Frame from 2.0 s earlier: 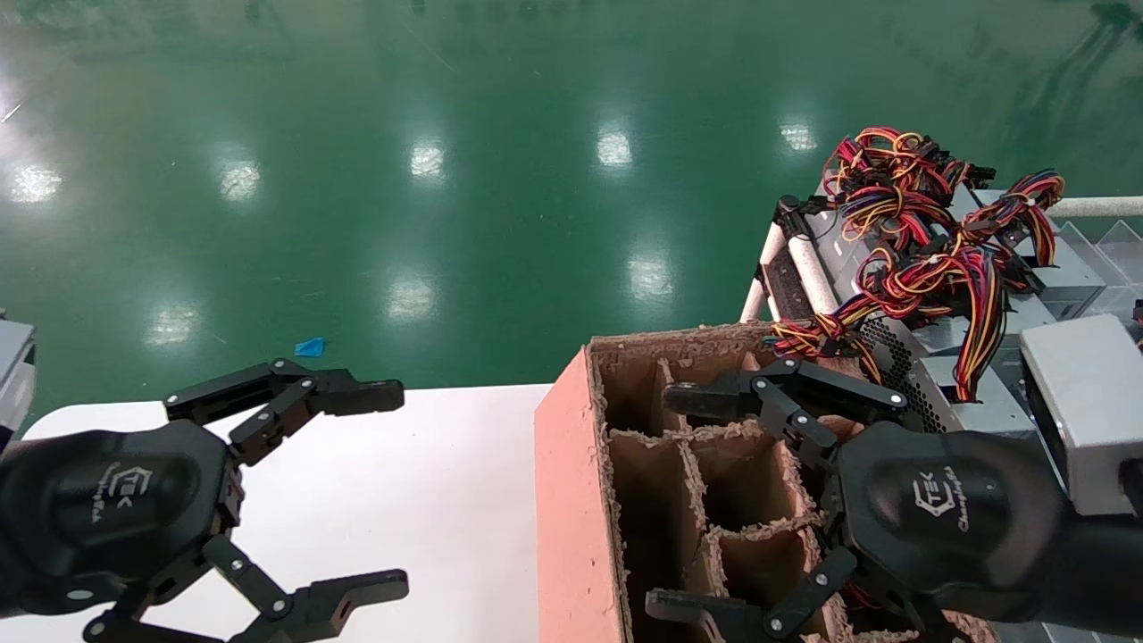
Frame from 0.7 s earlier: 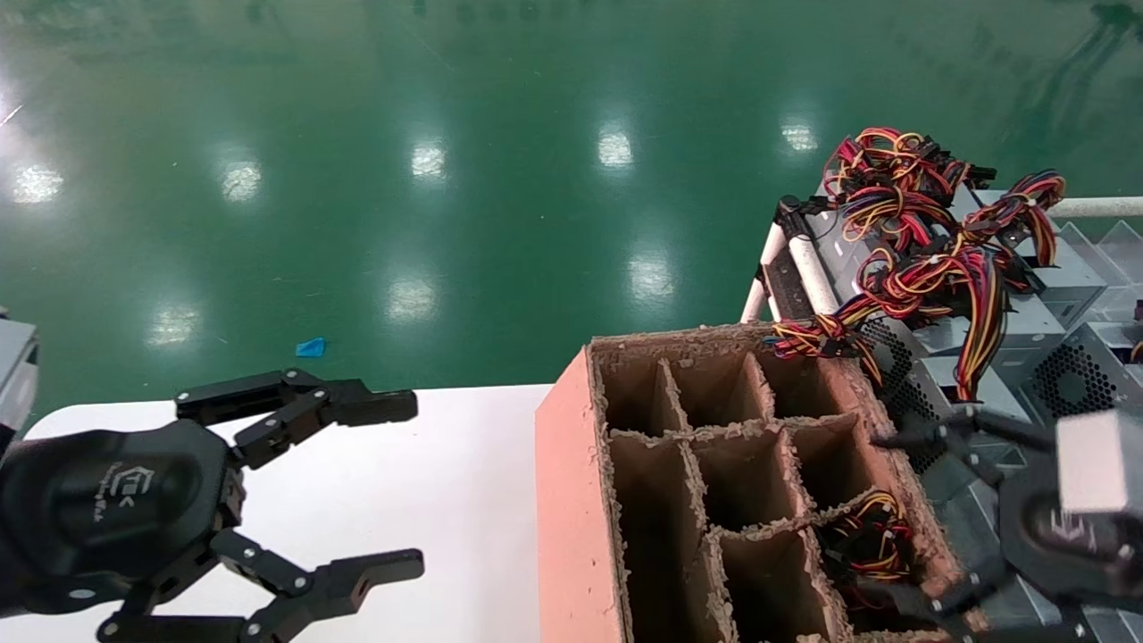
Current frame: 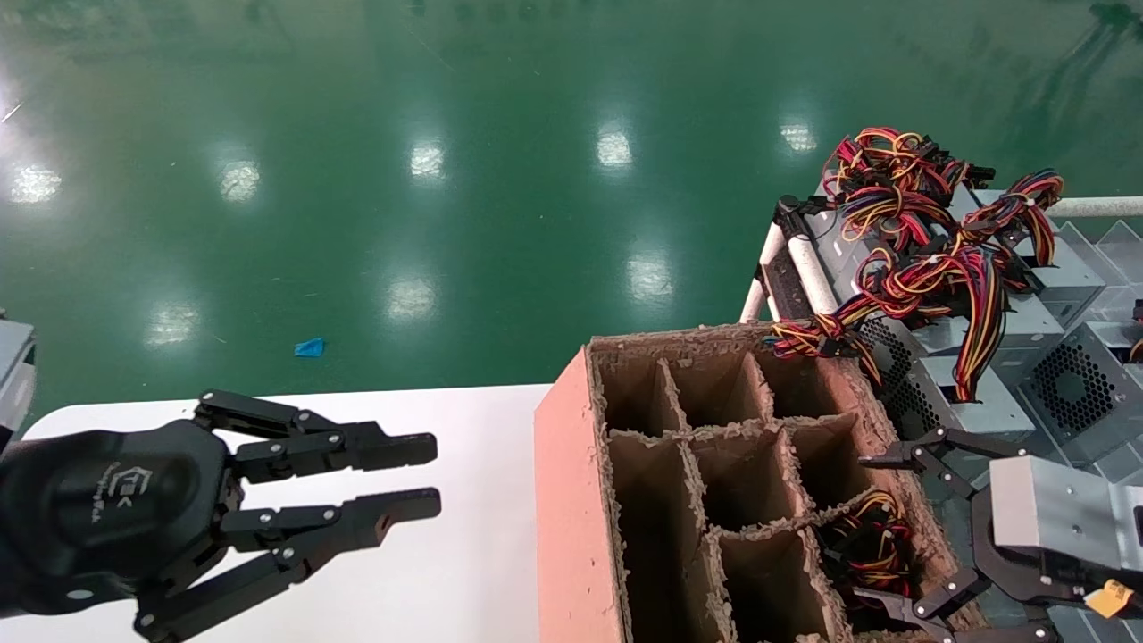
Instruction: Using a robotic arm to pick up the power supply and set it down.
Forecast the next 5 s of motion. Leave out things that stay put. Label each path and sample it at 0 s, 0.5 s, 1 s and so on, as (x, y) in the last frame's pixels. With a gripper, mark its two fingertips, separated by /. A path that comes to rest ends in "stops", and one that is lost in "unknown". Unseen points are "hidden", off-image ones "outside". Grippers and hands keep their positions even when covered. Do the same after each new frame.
gray power supply with colored cables: (868, 564) (868, 564) (867, 569) (865, 569) (867, 557) (905, 497) (984, 440) (1057, 477) (1129, 514) (1103, 522) (1078, 522)
robot's left gripper: (435, 508)/(433, 446) (438, 482)/(437, 468) stops
robot's right gripper: (877, 589)/(876, 486) (889, 585)/(886, 507) (900, 584)/(897, 549) (899, 554)/(899, 545) (936, 493)/(936, 487) (1034, 329)/(1035, 322) outside outside outside outside outside

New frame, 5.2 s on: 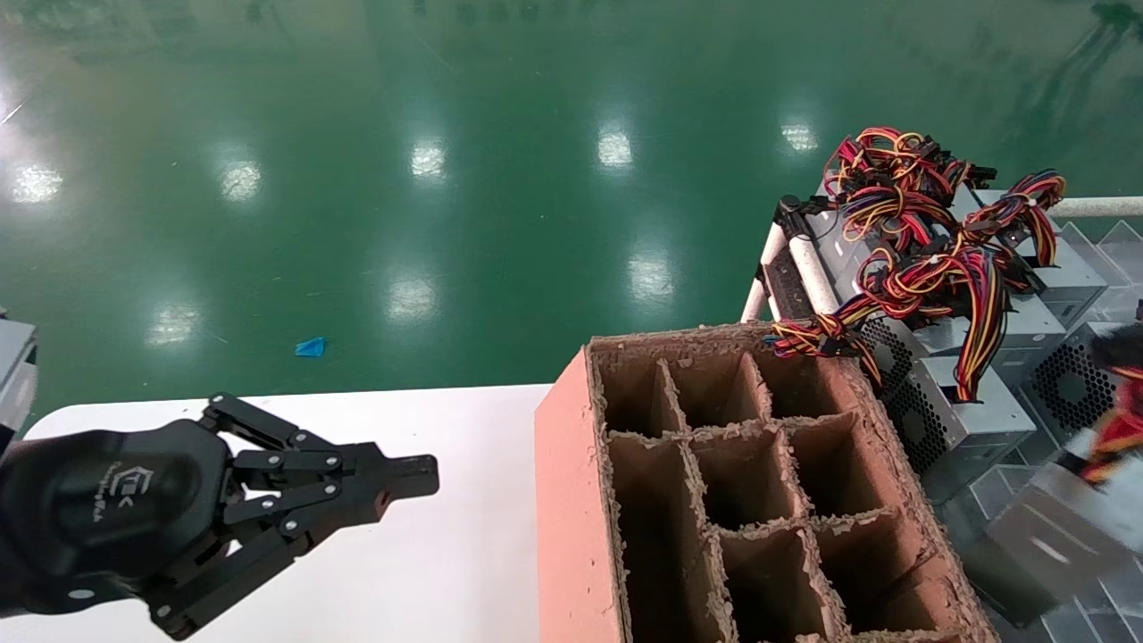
gray power supply with colored cables: (1068, 520) (1023, 464) (1019, 464) (1015, 469) (1016, 478) (1017, 487) (1019, 494) (1020, 500) stops
robot's left gripper: (438, 480)/(438, 471) (438, 480)/(438, 471) (438, 480)/(438, 471) (438, 480)/(438, 471) (438, 480)/(438, 471) (438, 480)/(438, 471) (438, 480)/(438, 471) (438, 480)/(438, 471) (438, 483)/(437, 468) (436, 506)/(433, 447) (421, 551)/(417, 415)
robot's right gripper: outside outside outside outside outside outside (1122, 295)/outside (996, 321)/(1046, 212) (864, 391)/(892, 277) (767, 477)/(781, 348) (697, 579)/(702, 421)

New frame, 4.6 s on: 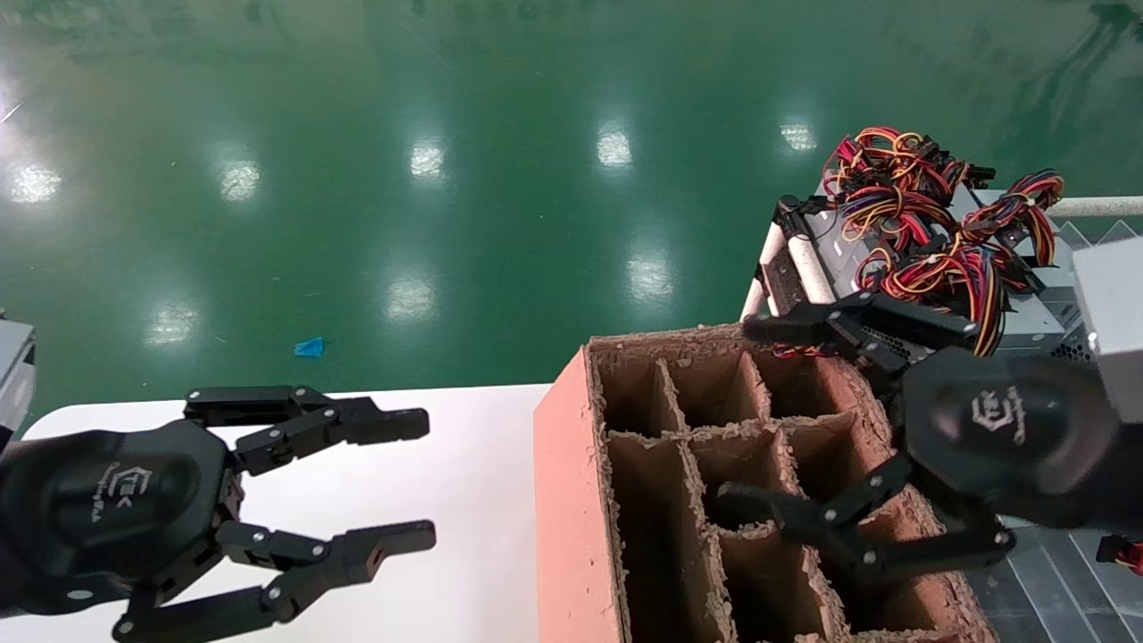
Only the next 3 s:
robot's left gripper: (434, 514)/(431, 441) (417, 560)/(413, 409) (404, 581)/(402, 397) stops
robot's right gripper: (750, 496)/(763, 362) (688, 596)/(692, 432) (680, 615)/(683, 444) (683, 609)/(686, 440) stops

